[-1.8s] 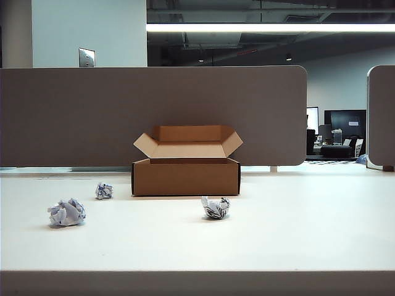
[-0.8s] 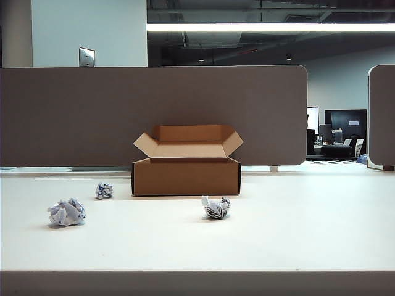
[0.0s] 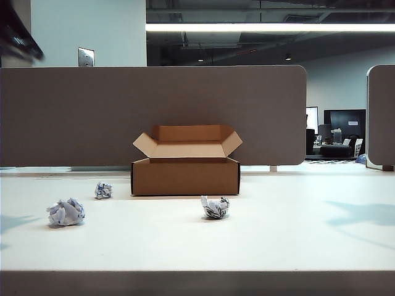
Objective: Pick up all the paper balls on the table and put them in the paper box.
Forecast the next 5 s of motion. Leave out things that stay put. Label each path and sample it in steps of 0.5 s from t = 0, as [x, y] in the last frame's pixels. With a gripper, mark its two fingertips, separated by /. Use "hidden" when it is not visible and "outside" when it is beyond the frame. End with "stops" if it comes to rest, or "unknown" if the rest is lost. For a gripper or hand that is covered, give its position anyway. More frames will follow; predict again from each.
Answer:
robot's left gripper: [34, 68]/[42, 66] [47, 123]/[66, 121] [51, 185]/[69, 193] [56, 181]/[81, 189] [57, 202]/[83, 208] [54, 210]/[80, 217] [57, 216]/[84, 223] [58, 217]/[86, 221] [56, 219]/[80, 223] [57, 220]/[75, 223] [60, 220]/[73, 222]
robot's right gripper: [322, 7]/[322, 7] [229, 88]/[260, 97] [197, 135]/[234, 140] [193, 167]/[231, 170] [196, 177]/[237, 179] [199, 178]/[240, 179] [195, 193]/[237, 195] [193, 194]/[236, 196] [201, 208]/[235, 209] [209, 209]/[229, 210] [211, 208]/[226, 208]

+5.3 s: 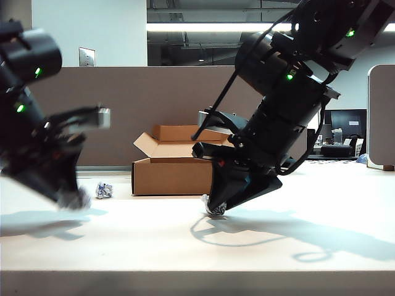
large crumpled paper ball: [73, 198] [110, 122] [143, 98] [159, 123] hidden hidden hidden hidden hidden hidden hidden
black-striped paper ball: [215, 205] [197, 147] [203, 98] [199, 131] hidden hidden hidden hidden hidden hidden hidden
small blue-marked paper ball: [104, 191] [104, 191] [104, 191] [104, 191] [104, 191] [104, 191] [104, 191] [104, 191] [104, 189] [135, 124] hidden
robot's left gripper: [67, 205]/[79, 206] [108, 115]/[119, 114] [141, 107]/[152, 105] [152, 129]/[170, 125] [114, 148]/[132, 152] [88, 162]/[106, 159] [91, 171]/[109, 174] [93, 184]/[112, 186] [98, 192]/[107, 193] [121, 128]/[130, 128] [148, 122]/[166, 117]
robot's right gripper: [210, 206]/[224, 206] [188, 137]/[200, 138] [200, 104]/[211, 105] [196, 137]/[221, 139] [203, 139]/[228, 140] [208, 140]/[234, 142] [211, 146]/[237, 148] [214, 147]/[239, 147] [218, 149]/[244, 149] [221, 149]/[246, 149] [228, 122]/[253, 123]

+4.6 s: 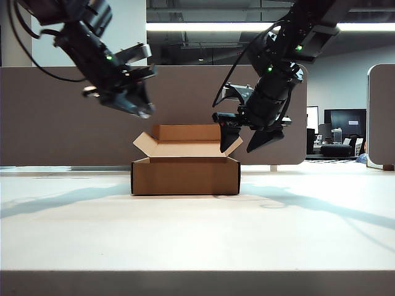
robot's left gripper: [143, 116]/[151, 114] [150, 120]/[167, 115] [121, 47]/[121, 47] [37, 36]/[38, 36] [14, 38]/[15, 37] [5, 65]/[5, 65] outside outside outside outside outside
robot's right gripper: [222, 150]/[247, 150] [231, 116]/[252, 117] [257, 40]/[258, 40] outside [375, 23]/[376, 24] outside outside outside outside outside outside

